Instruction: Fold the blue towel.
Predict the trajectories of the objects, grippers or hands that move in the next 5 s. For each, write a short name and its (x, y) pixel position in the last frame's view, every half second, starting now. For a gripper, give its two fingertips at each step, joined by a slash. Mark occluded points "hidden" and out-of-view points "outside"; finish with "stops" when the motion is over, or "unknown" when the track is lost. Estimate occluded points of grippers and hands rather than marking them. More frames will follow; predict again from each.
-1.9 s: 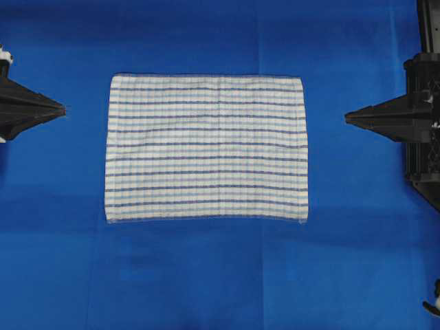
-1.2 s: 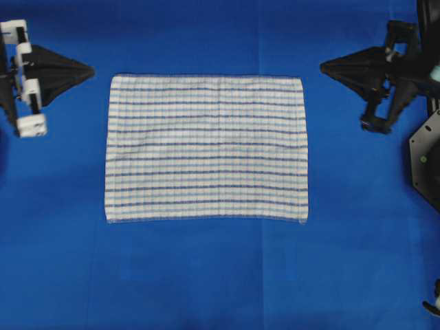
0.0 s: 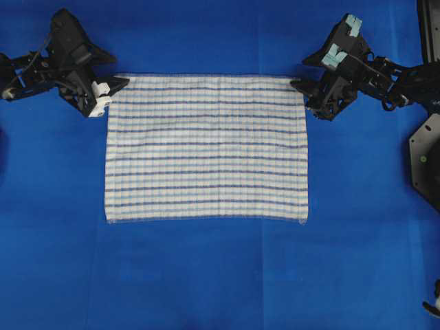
blue-striped white towel: (207, 148) (207, 146) (207, 147) (207, 157) (207, 177) (207, 179) (206, 180) (206, 181) (206, 181) (206, 180) (206, 176)
robot's left gripper: (116, 61)/(129, 83) (125, 73)/(127, 76) (125, 76)/(126, 80) (130, 107)/(131, 111) (119, 164)/(118, 168) (115, 181)/(115, 186) (115, 180)/(114, 187) (118, 157)/(115, 192) (118, 122)/(121, 154) (120, 129)/(124, 152) (125, 141)/(126, 144)
robot's right gripper: (292, 84)/(307, 63) (296, 81)/(297, 79) (295, 76)/(297, 73) (304, 100)/(306, 97) (309, 153)/(310, 150) (306, 173)/(306, 170) (302, 180)/(305, 165) (300, 185)/(306, 149) (296, 159)/(307, 125) (289, 158)/(299, 133) (293, 148)/(294, 146)

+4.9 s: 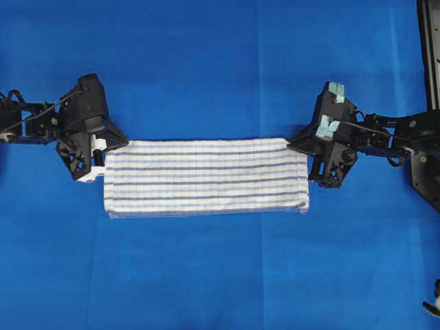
blue-striped white towel: (206, 177) (208, 173) (212, 167) (218, 151) (222, 128) (237, 120) (260, 126) (253, 131) (243, 135) (232, 135) (221, 134)
robot's left gripper: (125, 141)/(125, 144) (122, 143)/(123, 146) (119, 152)/(119, 155) (152, 181)/(152, 184) (198, 190)/(198, 194) (250, 202)/(250, 206) (286, 212)/(286, 215) (273, 221)/(273, 225) (241, 230)/(241, 233) (218, 230)/(219, 233) (199, 237)/(203, 271)
robot's right gripper: (293, 148)/(293, 146) (295, 145)/(295, 143) (297, 133)/(298, 131) (279, 92)/(280, 90) (253, 53)/(254, 51) (237, 33)/(238, 31) (251, 26)/(252, 24) (247, 30)/(248, 27) (220, 33)/(221, 31) (209, 33)/(210, 31) (204, 42)/(220, 6)

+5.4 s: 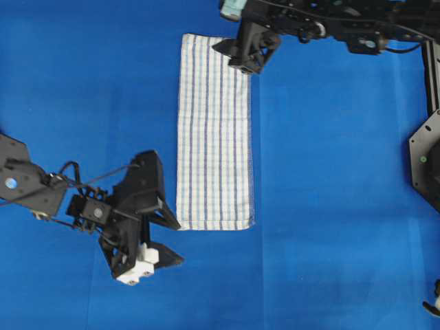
blue-striped white towel: (215, 133) (215, 133) (215, 133) (215, 133) (215, 133) (215, 133) (215, 133) (215, 133) (215, 133) (215, 148) (215, 164)
robot's left gripper: (179, 226)/(182, 264) (163, 156)/(168, 193) (143, 115)/(149, 151) (141, 103)/(148, 140) (159, 42)/(173, 75) (176, 22)/(193, 50) (184, 28)/(200, 52) (197, 47)/(199, 51) (199, 42)/(202, 47) (194, 70)/(196, 74) (189, 157)/(189, 162)
robot's right gripper: (211, 45)/(227, 10) (254, 66)/(269, 28) (282, 112)/(293, 72) (283, 117)/(294, 78) (263, 61)/(283, 29) (242, 51)/(263, 24) (241, 54)/(262, 29) (245, 53)/(247, 50) (245, 47)/(247, 43) (248, 71)/(250, 67) (250, 147)/(251, 143)

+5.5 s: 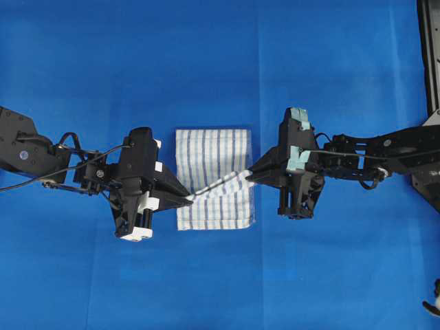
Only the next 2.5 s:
robot's left gripper: (191, 199)/(191, 204) (191, 199)/(191, 204) (192, 183)/(188, 228) (182, 175)/(175, 222) (121, 129)/(113, 179) (71, 113)/(63, 163)
robot's right gripper: (250, 177)/(251, 173) (250, 182)/(252, 171) (248, 195)/(254, 158) (258, 193)/(258, 149) (317, 159)/(314, 110) (353, 156)/(351, 110)

